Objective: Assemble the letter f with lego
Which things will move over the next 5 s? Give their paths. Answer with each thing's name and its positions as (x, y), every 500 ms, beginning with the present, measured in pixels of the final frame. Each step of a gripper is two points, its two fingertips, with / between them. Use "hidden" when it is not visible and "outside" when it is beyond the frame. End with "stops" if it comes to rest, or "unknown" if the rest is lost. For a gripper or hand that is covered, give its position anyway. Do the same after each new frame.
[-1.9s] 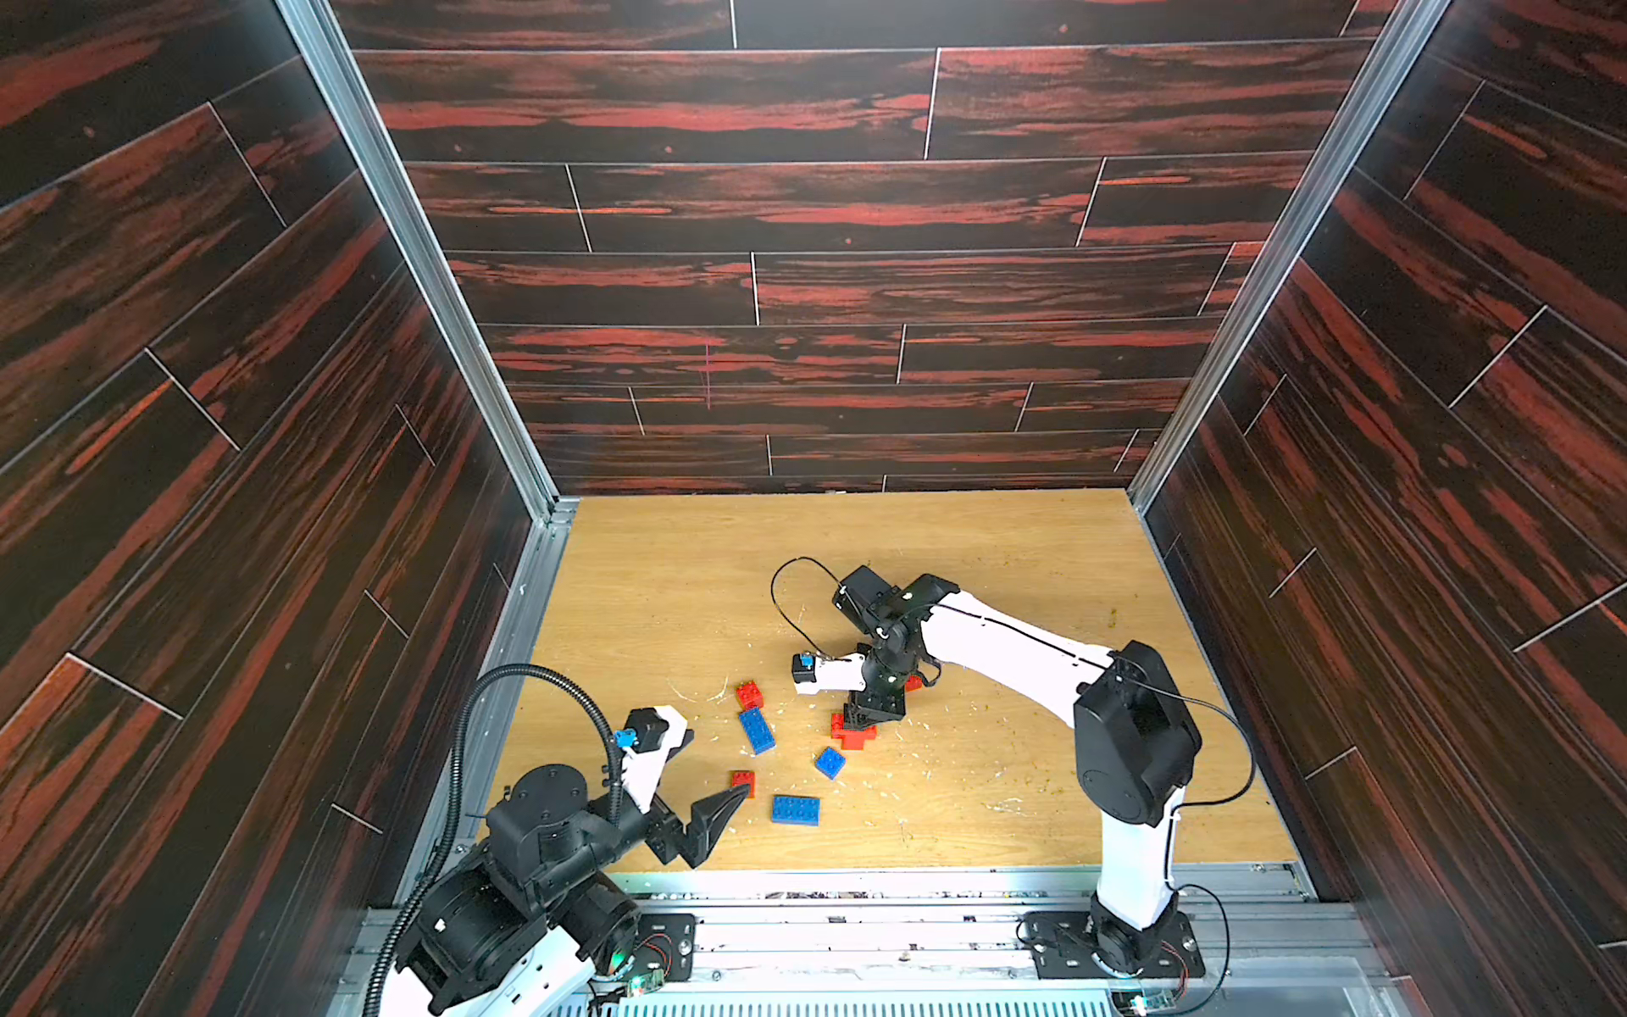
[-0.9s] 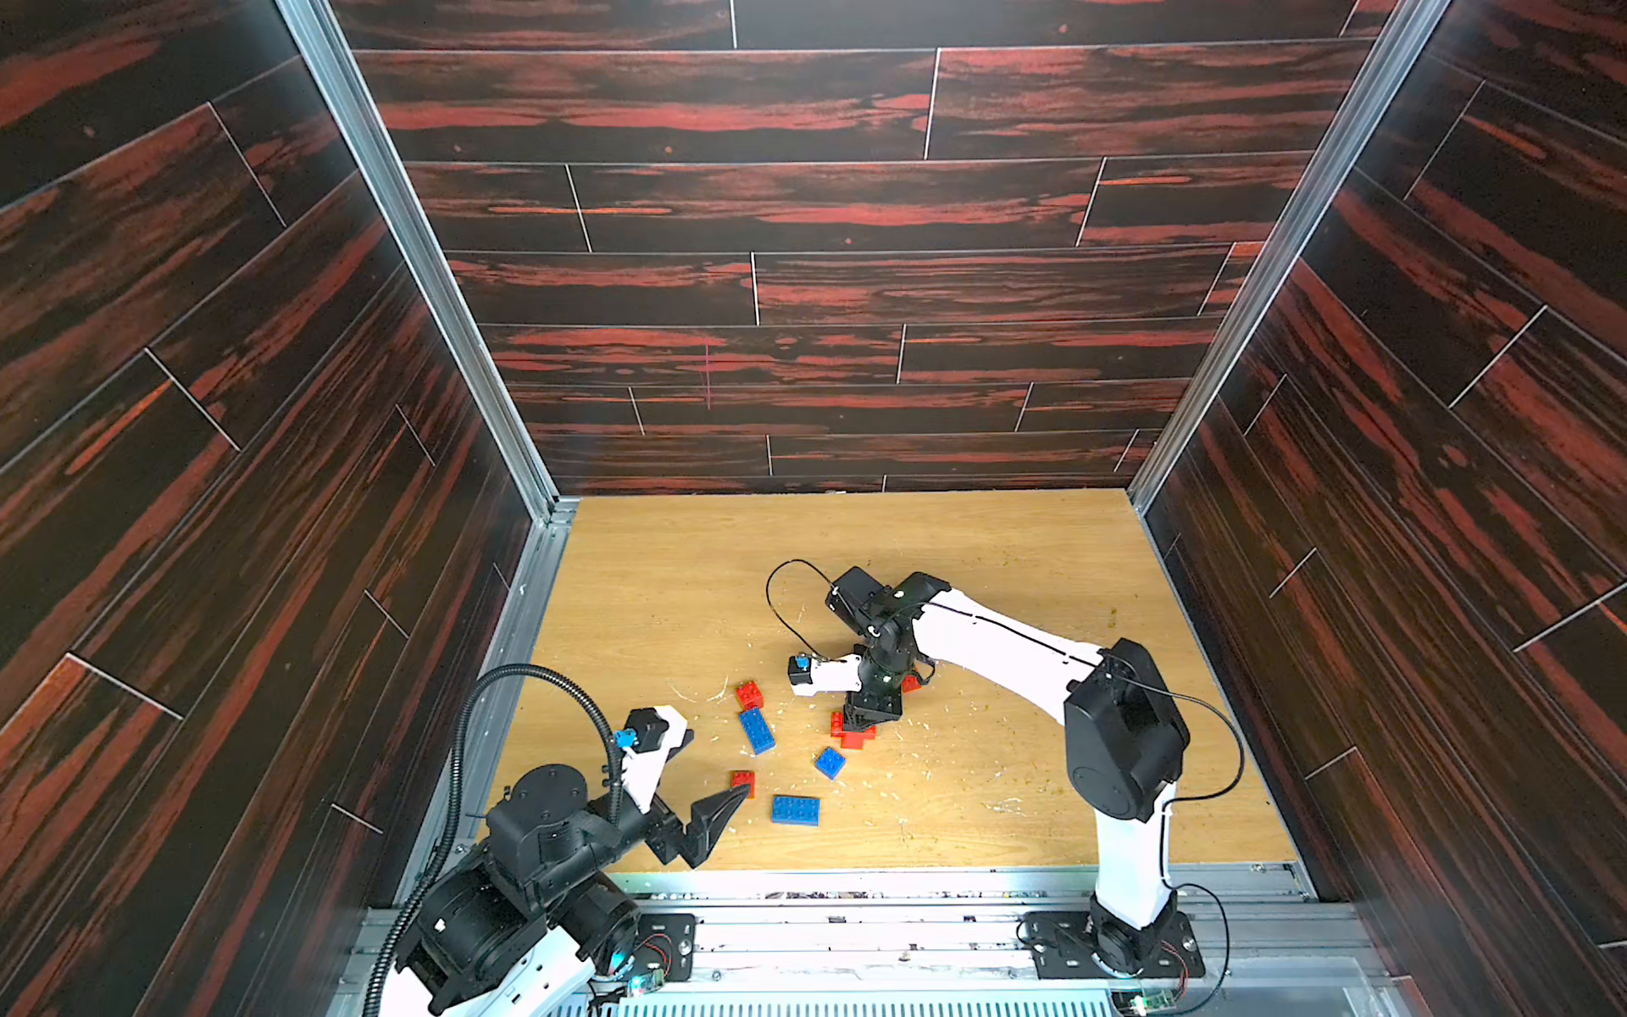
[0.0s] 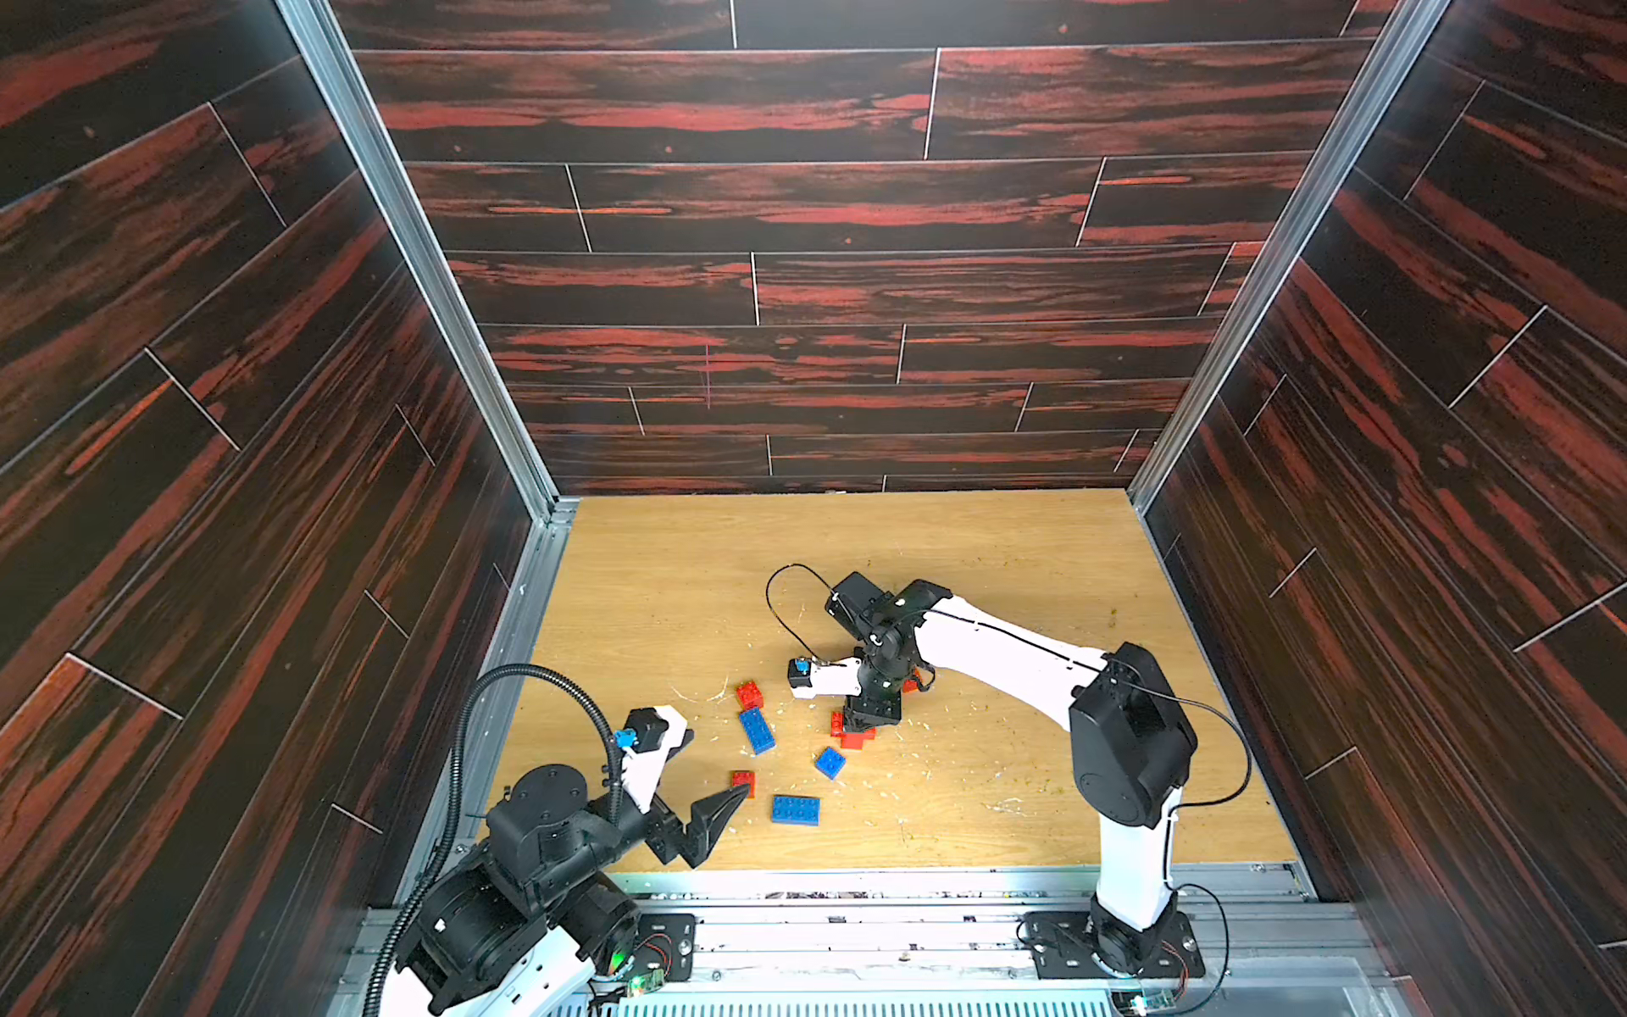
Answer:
robot's right gripper: (855, 730)/(856, 711) (854, 730)/(855, 711) (853, 729)/(854, 710) (851, 729)/(853, 708) (851, 731)/(853, 708) (852, 728)/(855, 703) (835, 684)/(841, 659) (829, 648)/(843, 629) (823, 658)/(839, 642) (820, 670)/(836, 654) (821, 679)/(837, 663)

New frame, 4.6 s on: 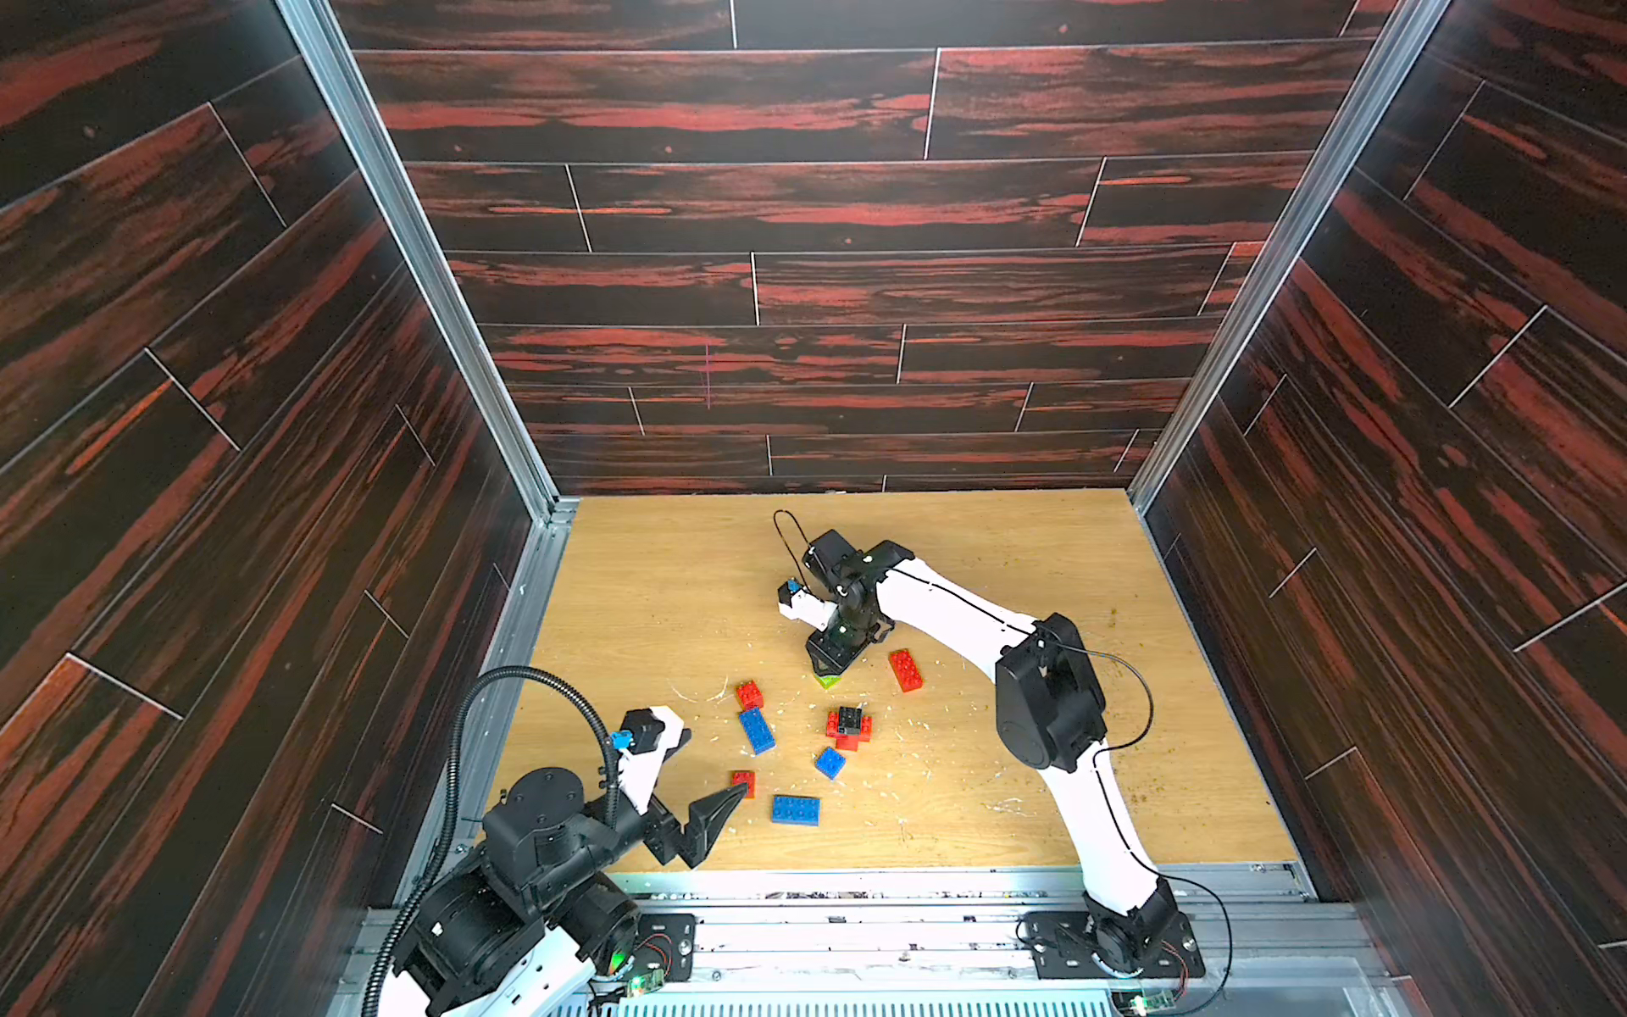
lime green lego brick: (826, 674) (826, 674) (826, 674) (826, 674) (839, 676) (852, 679) (852, 694) (852, 709) stops
robot's right gripper: (819, 671)/(835, 655) (821, 680)/(837, 664) (822, 683)/(837, 667) (824, 679)/(835, 668) (835, 674)/(843, 660) (850, 685)/(857, 670) (859, 715)/(863, 697) stops

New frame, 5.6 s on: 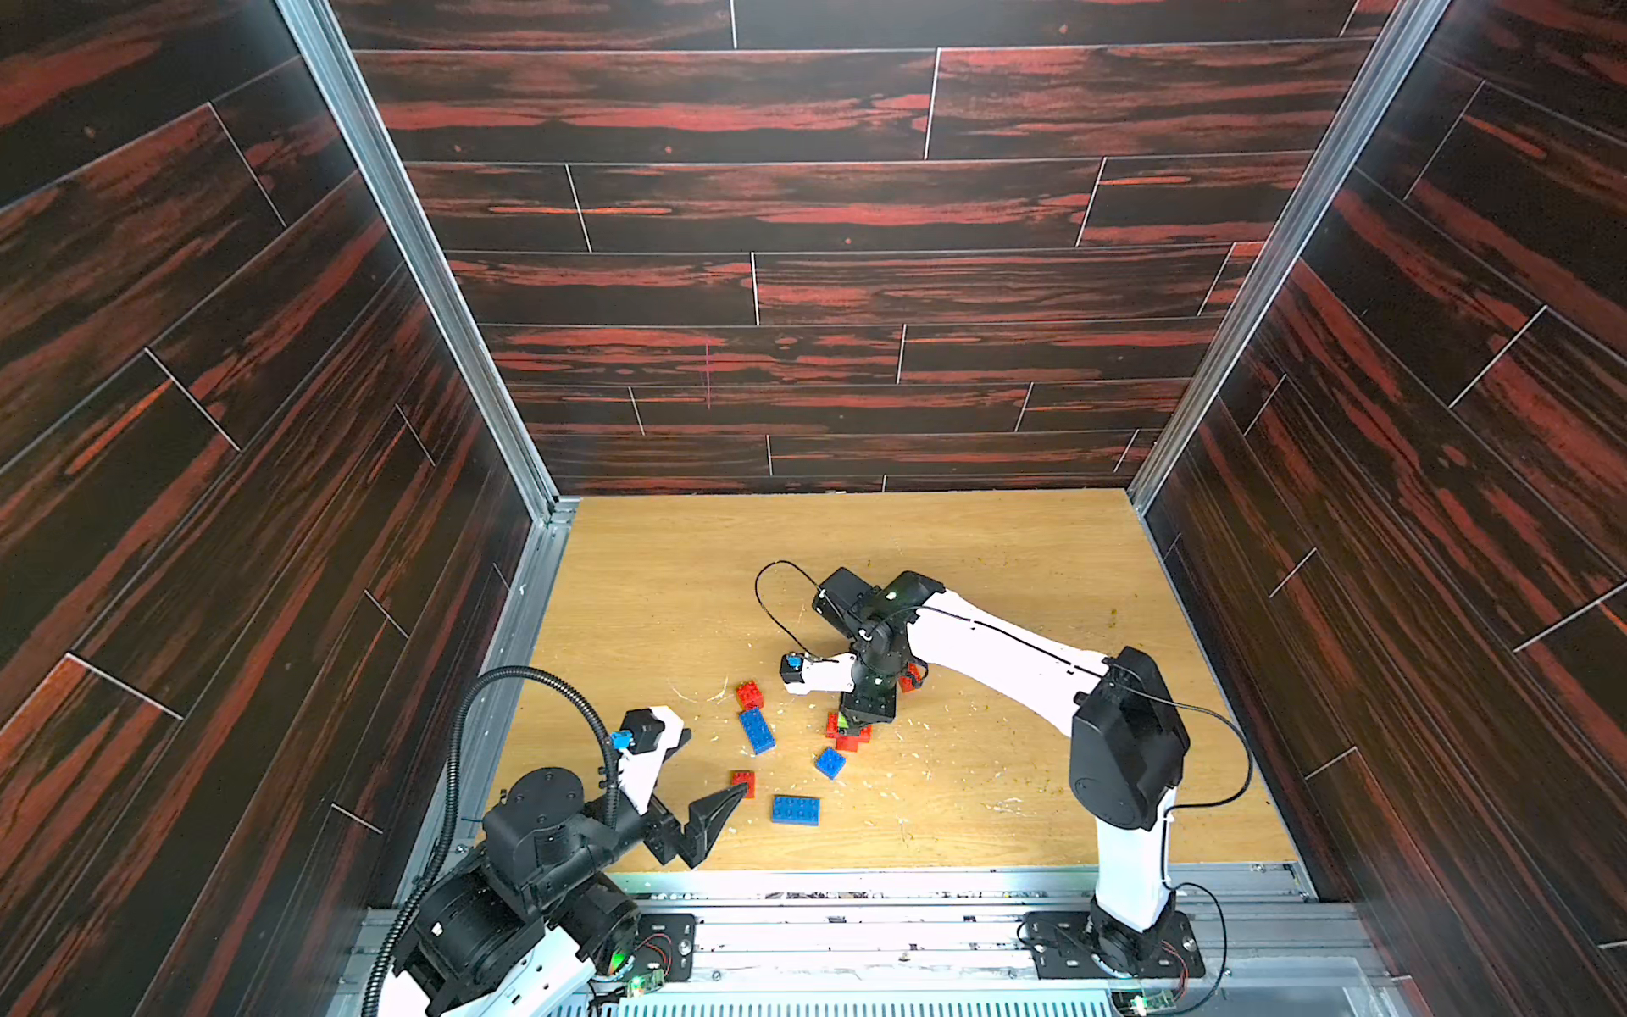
robot's right gripper: (855, 725)/(856, 707) (855, 727)/(856, 709) (854, 727)/(856, 709) (853, 727)/(855, 708) (850, 724)/(852, 705) (852, 724)/(854, 703) (852, 721)/(854, 698) (854, 696)/(859, 673) (879, 654)/(895, 636) (894, 647)/(914, 636) (891, 663)/(912, 654)

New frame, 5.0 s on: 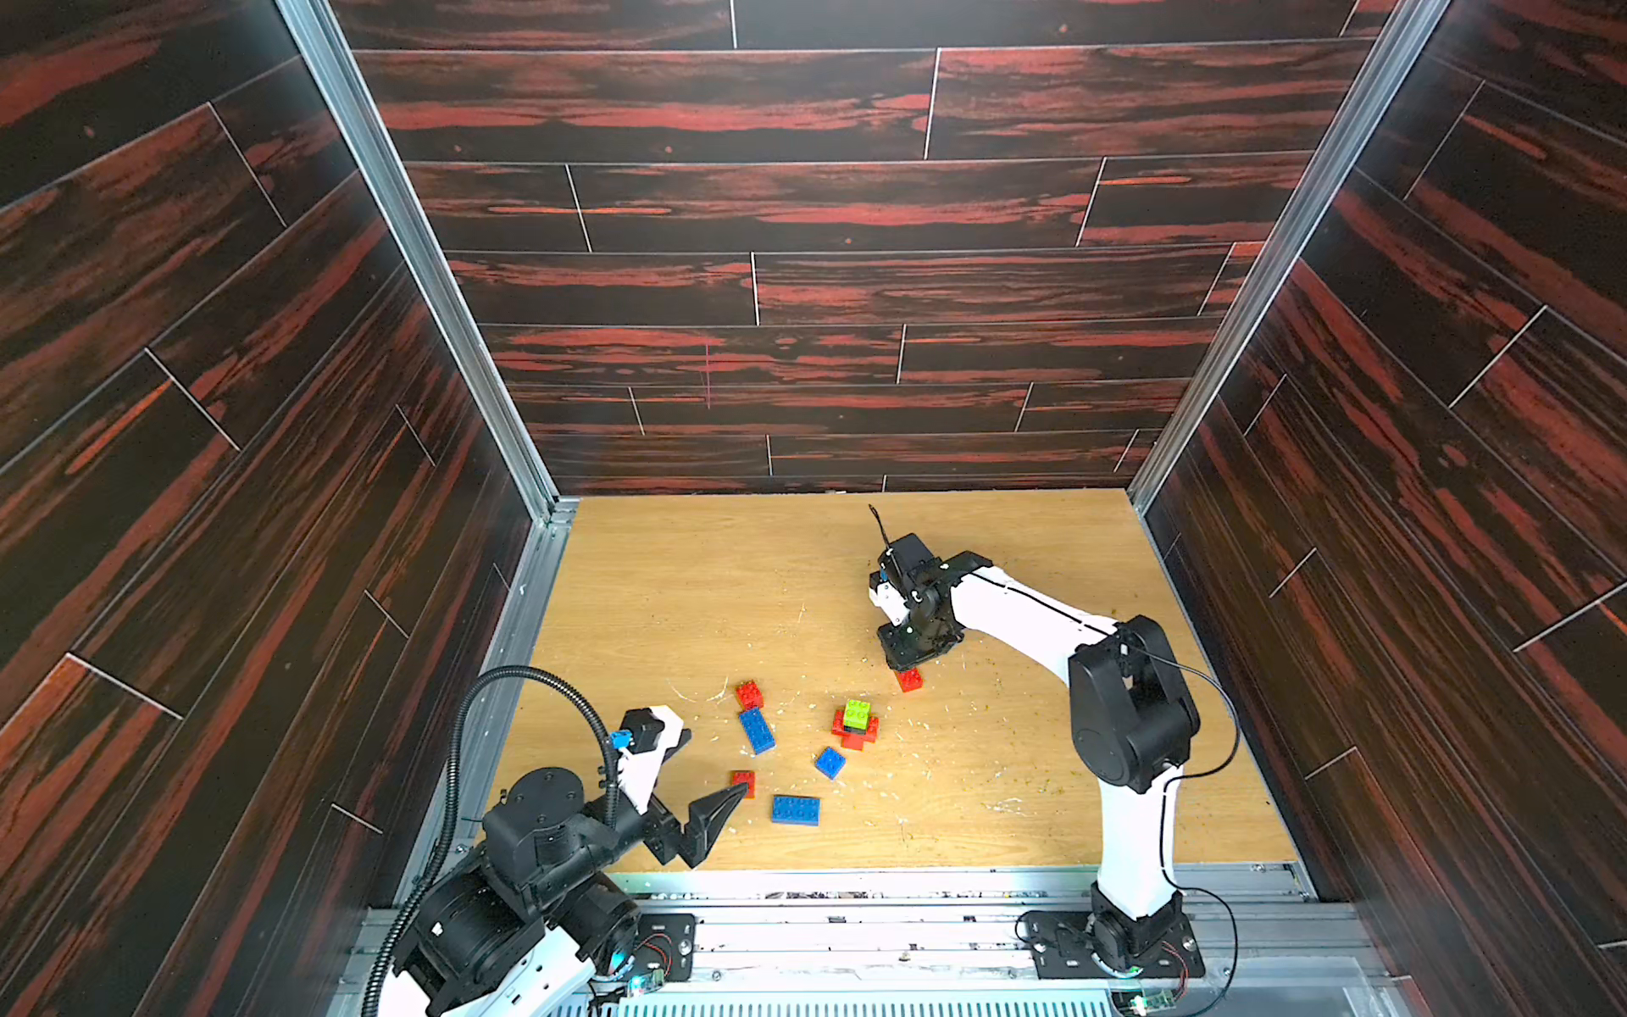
long red lego brick: (905, 669) (905, 669) (905, 669) (905, 669) (908, 667) (912, 663) (908, 670) (893, 688) (883, 698) (875, 705) (871, 708)
robot's right gripper: (891, 663)/(912, 655) (893, 661)/(915, 653) (893, 664)/(914, 656) (892, 665)/(913, 657) (894, 660)/(911, 653) (897, 658)/(911, 648) (890, 671)/(899, 655) (885, 685)/(890, 666) (872, 700)/(876, 681) (864, 707)/(867, 687) (860, 713)/(863, 694)

